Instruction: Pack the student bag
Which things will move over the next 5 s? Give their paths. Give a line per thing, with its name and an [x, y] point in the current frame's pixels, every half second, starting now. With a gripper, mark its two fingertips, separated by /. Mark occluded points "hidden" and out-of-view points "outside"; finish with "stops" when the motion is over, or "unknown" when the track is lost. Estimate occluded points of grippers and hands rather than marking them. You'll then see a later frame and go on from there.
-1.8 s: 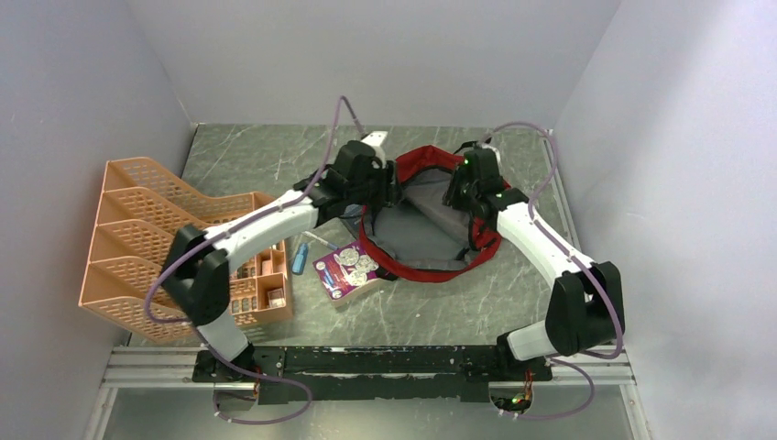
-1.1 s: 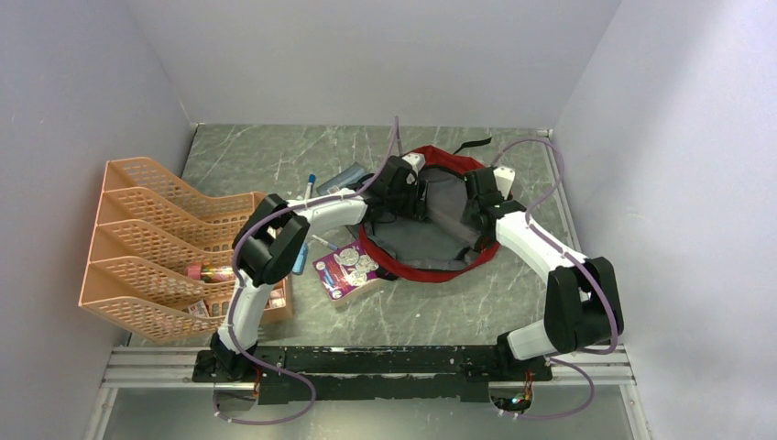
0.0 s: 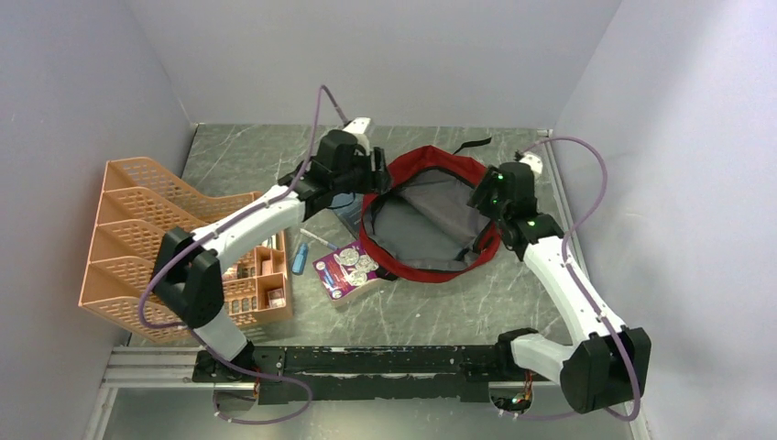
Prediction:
red backpack with grey lining: [431, 214] [435, 214] [435, 214] [441, 213] [467, 195] stops
robot's left gripper: [372, 178]/[392, 180] [319, 203]/[342, 203] [324, 228]/[345, 227] [328, 229]/[348, 229] [326, 233]/[347, 233] [312, 246]/[339, 241] [308, 273]/[335, 262] [314, 289]/[341, 278] [324, 285]/[347, 276] [335, 278]/[336, 277] [340, 274]/[341, 274]
robot's right gripper: [471, 193]/[491, 202] [416, 205]/[442, 200] [412, 218]/[436, 204] [440, 198]/[445, 194] [476, 169]/[479, 168] [460, 151]/[482, 151] [428, 178]/[454, 185] [381, 237]/[408, 236] [378, 258]/[403, 258] [379, 257]/[403, 257] [387, 254]/[409, 256]

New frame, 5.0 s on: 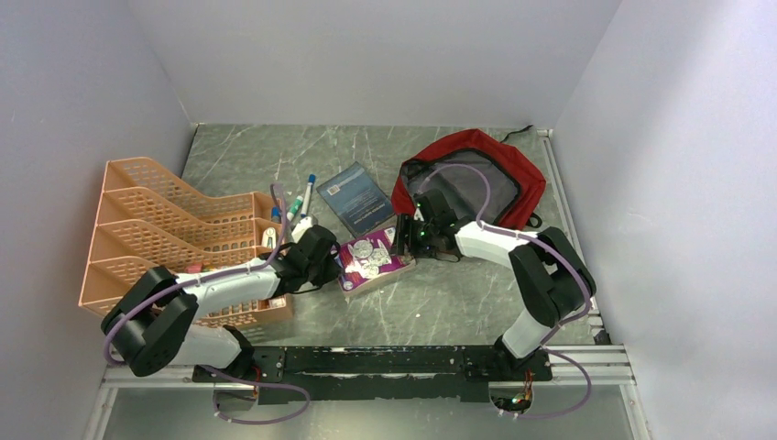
robot's left gripper: [340, 274]/[341, 274] [336, 274]/[344, 271] [325, 224]/[353, 227] [344, 233]/[366, 252] [363, 254]/[368, 262] [366, 252]/[368, 259] [363, 256]/[363, 264] [365, 258]/[365, 267] [364, 256]/[364, 264] [357, 227]/[364, 262] [319, 216]/[339, 257]
robot's right gripper: [390, 254]/[409, 256] [405, 254]/[406, 254] [400, 247]/[402, 246] [398, 247]/[399, 246] [397, 250]/[399, 248] [395, 237]/[410, 214] [391, 262]/[394, 225] [379, 266]/[380, 233] [382, 263]/[383, 250] [388, 260]/[390, 252] [377, 253]/[377, 243]

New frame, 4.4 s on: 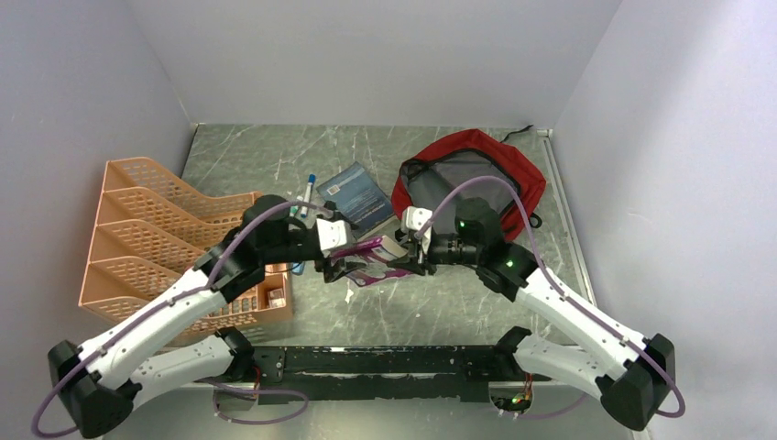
purple book: [371, 261] [368, 255] [365, 249] [362, 243] [363, 241] [364, 240] [361, 232] [357, 222] stops
robot's left gripper: [360, 229]/[366, 265] [320, 217]/[340, 257] [318, 221]/[335, 264] [330, 229]/[339, 270] [350, 238]/[353, 263] [355, 244]/[356, 255] [361, 231]/[364, 238] [350, 216]/[356, 220] [338, 218]/[344, 220] stops
robot's right gripper: [387, 261]/[388, 253] [378, 252]/[378, 243] [389, 251]/[388, 240] [400, 239]/[398, 229] [401, 235]/[399, 225] [403, 235]/[401, 225] [402, 206]/[412, 175] [428, 168]/[453, 159] [438, 186]/[465, 178] [452, 202]/[472, 186] [466, 187]/[473, 180]

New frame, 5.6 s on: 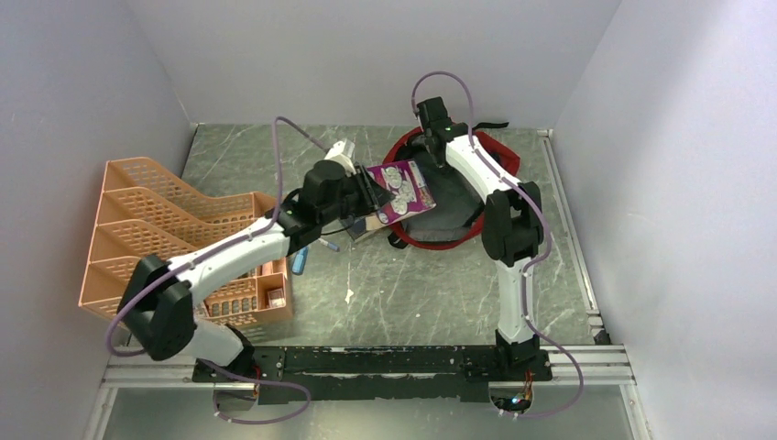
red backpack with grey lining: [450, 188] [449, 191] [444, 204] [445, 209] [447, 210] [447, 210] [448, 209] [445, 211] stops
purple book: [401, 193] [420, 188] [432, 188] [446, 196] [460, 201] [467, 201] [469, 202] [463, 204] [458, 205] stops
robot's left gripper: [387, 196]/[392, 194] [410, 192]/[415, 189] [427, 191]/[432, 188] [452, 198]/[456, 195] [470, 202]/[474, 200] [481, 201]/[485, 199] [470, 207]/[487, 200] [451, 209]/[474, 201] [441, 199]/[463, 192] [421, 201]/[445, 196] [342, 188]/[372, 183]
robot's right gripper: [452, 159]/[452, 159] [456, 163]/[456, 163] [465, 181]/[465, 181] [466, 177]/[466, 177] [461, 177]/[462, 177] [458, 176]/[458, 176] [460, 176]/[460, 176] [454, 175]/[454, 175] [461, 176]/[461, 176] [467, 176]/[468, 176] [484, 168]/[485, 168]

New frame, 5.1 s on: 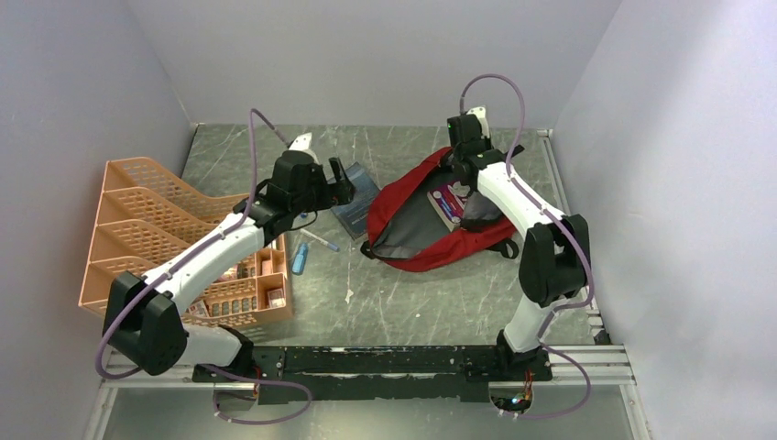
red backpack with grey lining: [442, 210] [445, 209] [448, 208] [450, 207] [451, 206] [452, 205] [452, 205] [452, 205] [454, 207] stops
robot's left gripper: [325, 195]/[356, 190] [317, 210]/[348, 204] [315, 212]/[345, 205] [315, 214]/[345, 205] [308, 221]/[338, 210] [309, 222]/[338, 211] [310, 222]/[339, 212] [317, 220]/[345, 210] [325, 217]/[352, 205] [330, 214]/[354, 200] [339, 216]/[360, 201]
robot's right gripper: [489, 164]/[490, 164] [480, 164]/[492, 162] [472, 150]/[495, 152] [375, 154]/[398, 151] [360, 181]/[381, 174] [360, 186]/[379, 179] [361, 190]/[374, 186] [371, 186]/[373, 185] [375, 186]/[375, 186] [382, 184]/[382, 184] [390, 184]/[390, 184]

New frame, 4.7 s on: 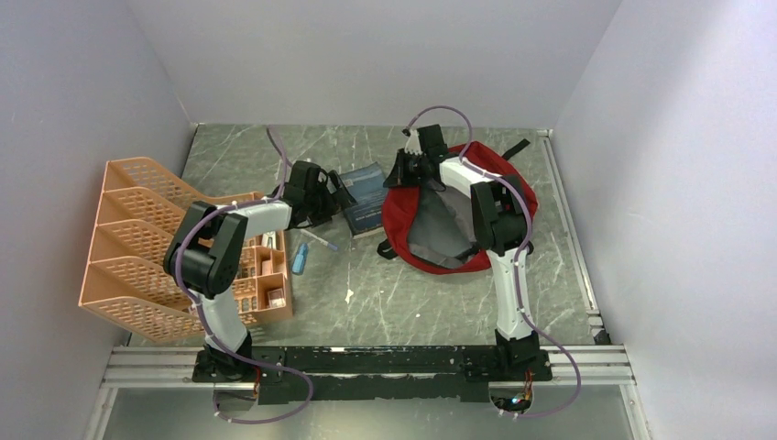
dark blue book: [367, 199] [368, 196] [370, 194] [371, 191] [371, 186] [360, 166] [356, 161] [359, 184] [358, 205] [356, 215] [353, 222]
robot's left gripper: [332, 218]/[356, 203] [347, 213]/[365, 200] [360, 210]/[369, 203] [367, 213]/[372, 207] [370, 203]/[372, 202] [348, 173]/[351, 174] [334, 184]/[337, 187] [329, 205]/[331, 209] [328, 213]/[329, 217] [328, 215]/[329, 220] [317, 187]/[336, 224]
robot's right gripper: [387, 185]/[387, 185] [391, 184]/[391, 184] [394, 182]/[394, 182] [394, 182]/[394, 182] [384, 176]/[398, 177] [390, 137]/[406, 136] [388, 161]/[404, 146] [370, 189]/[377, 150] [371, 221]/[368, 188] [367, 219]/[365, 209] [378, 218]/[378, 213]

